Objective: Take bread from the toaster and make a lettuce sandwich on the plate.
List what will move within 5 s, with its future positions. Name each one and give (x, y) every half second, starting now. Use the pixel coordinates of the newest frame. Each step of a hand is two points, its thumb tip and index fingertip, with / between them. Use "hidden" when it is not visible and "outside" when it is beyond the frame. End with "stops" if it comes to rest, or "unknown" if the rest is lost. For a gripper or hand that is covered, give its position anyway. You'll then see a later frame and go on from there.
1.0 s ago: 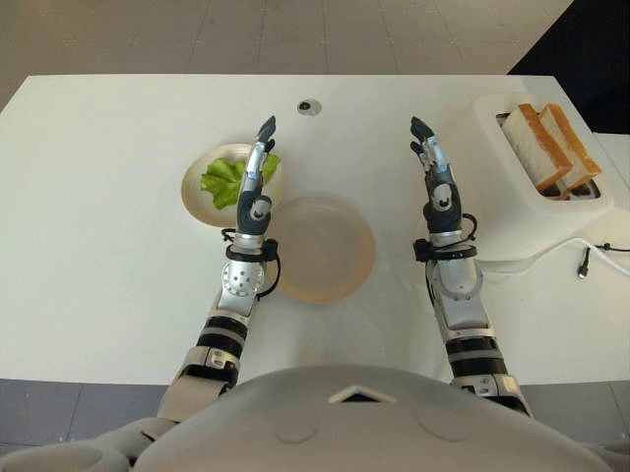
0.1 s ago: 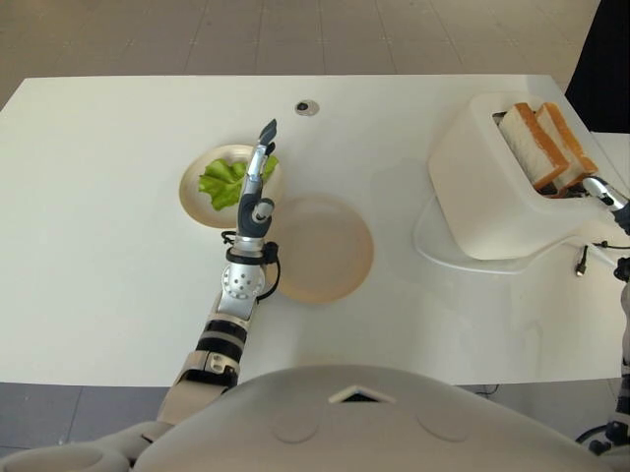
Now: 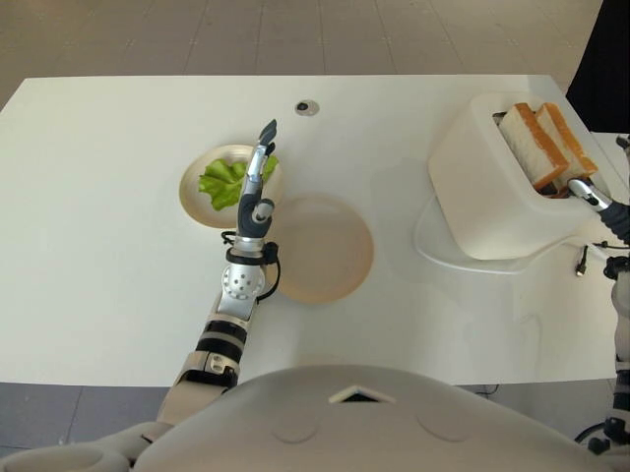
white bread slice: (562, 150) (532, 144) (361, 188) (320, 244) (319, 246) (319, 246) (319, 246) (319, 246) (319, 246) (319, 246) (317, 253)
white bread slice: (534, 149) (534, 149) (534, 149) (534, 149) (534, 149) (534, 149) (534, 149) (472, 171) (394, 198) (330, 220) (318, 239)
green lettuce leaf: (235, 179) (235, 179) (235, 179) (234, 178) (248, 186) (284, 210) (320, 234) (327, 239) (327, 239) (327, 239) (324, 251)
left robot hand: (268, 205)/(275, 120) (266, 208)/(267, 120) (246, 207)/(223, 119) (239, 195)/(216, 152) (239, 212)/(233, 183) (273, 237)/(272, 192) (307, 261)/(310, 201) (302, 263)/(301, 186) (287, 258)/(280, 164) (285, 265)/(279, 163) (322, 298)/(338, 232)
right robot hand: (570, 182)/(618, 139) (539, 157)/(566, 140) (386, 180)/(400, 157) (349, 227)/(346, 193) (397, 214)/(388, 160) (478, 192)/(483, 141) (559, 171)/(578, 122) (507, 175)/(529, 139) (422, 185)/(443, 164) (349, 195)/(371, 188) (349, 216)/(370, 204)

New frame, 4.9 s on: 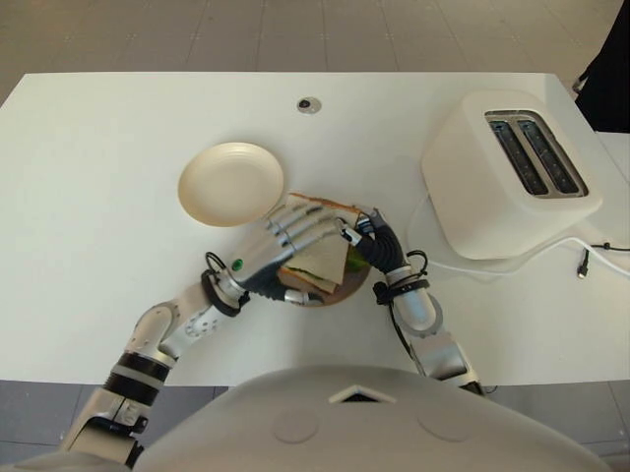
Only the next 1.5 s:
white bread slice: (317, 253) (317, 255) (318, 241) (321, 236)
white bread slice: (317, 238) (324, 242) (317, 224) (319, 219)
green lettuce leaf: (324, 251) (325, 254) (325, 240) (328, 234)
light brown plate: (315, 253) (316, 253) (318, 239) (322, 233)
left robot hand: (324, 301)/(340, 227) (313, 286)/(331, 253) (314, 248)/(322, 237) (269, 290)/(278, 274)
right robot hand: (337, 221)/(358, 216) (401, 193)/(419, 156) (350, 256)/(347, 245) (324, 339)/(311, 324)

